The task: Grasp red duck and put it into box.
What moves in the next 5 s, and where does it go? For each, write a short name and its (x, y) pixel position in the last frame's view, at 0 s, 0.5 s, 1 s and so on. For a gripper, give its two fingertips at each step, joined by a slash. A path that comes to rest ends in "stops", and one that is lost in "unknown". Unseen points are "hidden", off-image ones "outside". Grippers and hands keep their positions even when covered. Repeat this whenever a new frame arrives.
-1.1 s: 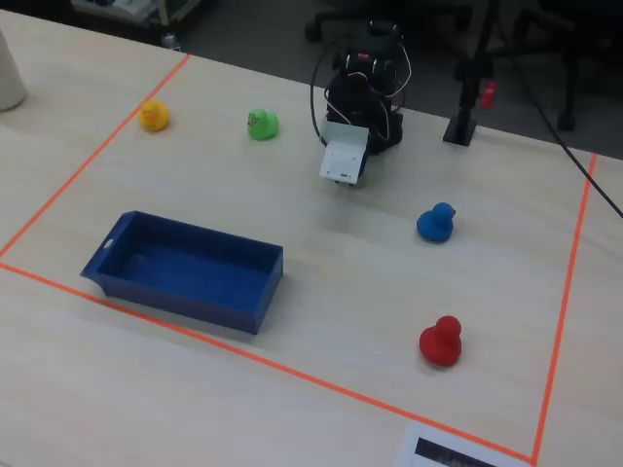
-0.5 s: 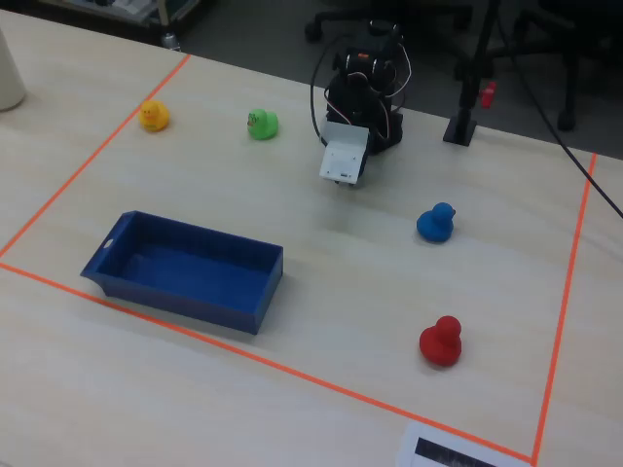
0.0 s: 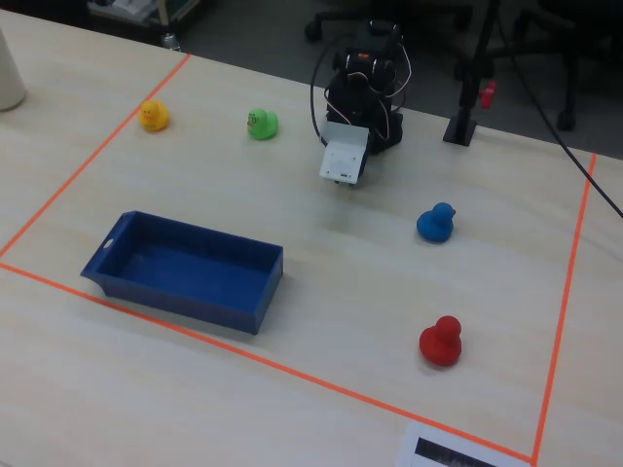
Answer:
gripper: (340, 186)/(345, 187) (340, 186)/(345, 187) (340, 186)/(345, 187) (340, 186)/(345, 187) (340, 186)/(345, 187) (347, 187)/(349, 187) (341, 210)/(351, 211) (365, 232)/(402, 232) (385, 280)/(431, 276) (404, 317)/(452, 312) (427, 340)/(477, 332)

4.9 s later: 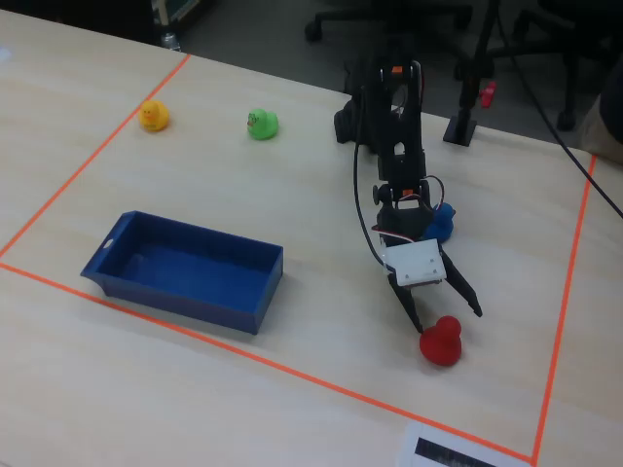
red rubber duck: (441, 341) (435, 337) (427, 329) (332, 280) (238, 232) (204, 240) (210, 287) (221, 288) stops
gripper: (426, 336)/(476, 328) (420, 346)/(469, 339) (410, 351)/(452, 347) (396, 348)/(408, 348) (232, 237)/(241, 240) (196, 263)/(202, 268) (195, 300)/(209, 310) (184, 259)/(198, 270) (299, 133)/(299, 133) (339, 186)/(339, 186) (340, 185)/(340, 185)

